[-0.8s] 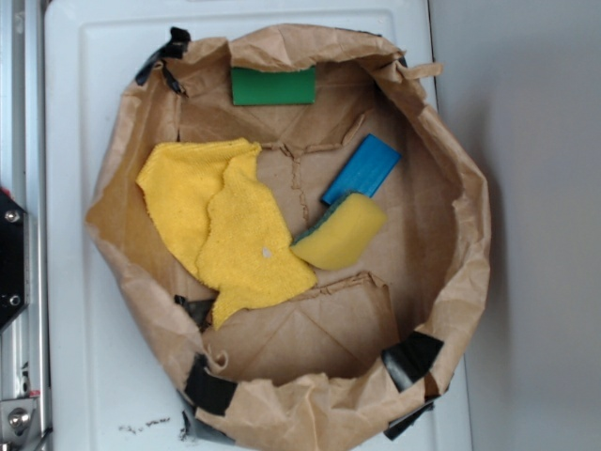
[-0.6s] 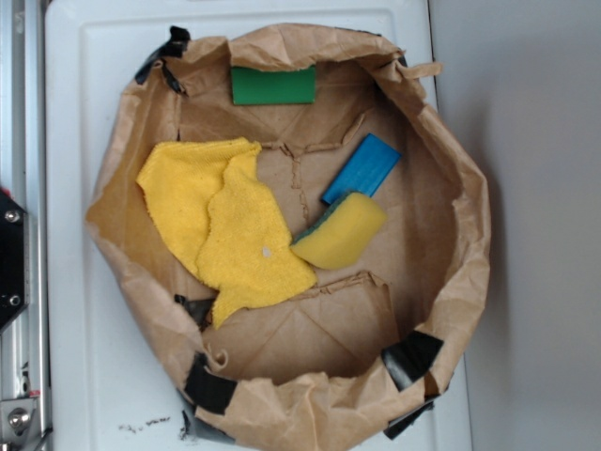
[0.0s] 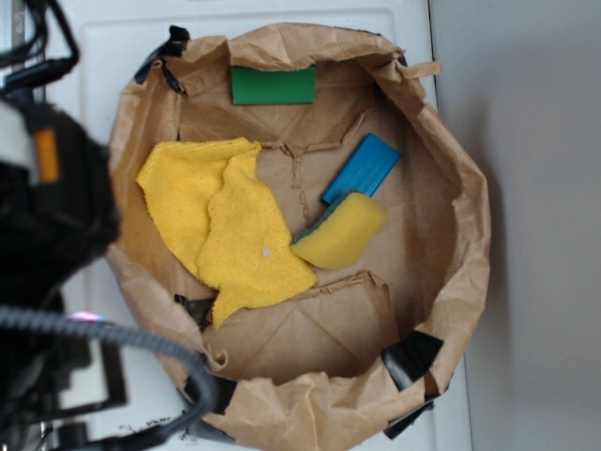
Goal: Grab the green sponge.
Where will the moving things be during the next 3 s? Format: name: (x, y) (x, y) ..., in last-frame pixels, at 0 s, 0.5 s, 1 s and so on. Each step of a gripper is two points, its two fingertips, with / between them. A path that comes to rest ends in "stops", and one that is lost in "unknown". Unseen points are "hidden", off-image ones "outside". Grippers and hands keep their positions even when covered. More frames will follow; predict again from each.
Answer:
yellow and green sponge: (339, 231) (339, 231) (339, 231) (339, 231) (339, 231) (333, 245) (329, 254)
black robot gripper: (83, 216)/(88, 291) (117, 192)/(127, 266) (161, 174)/(180, 245) (228, 187)/(260, 249) (314, 216)/(353, 265) (310, 230)/(346, 273) (308, 239)/(342, 278)

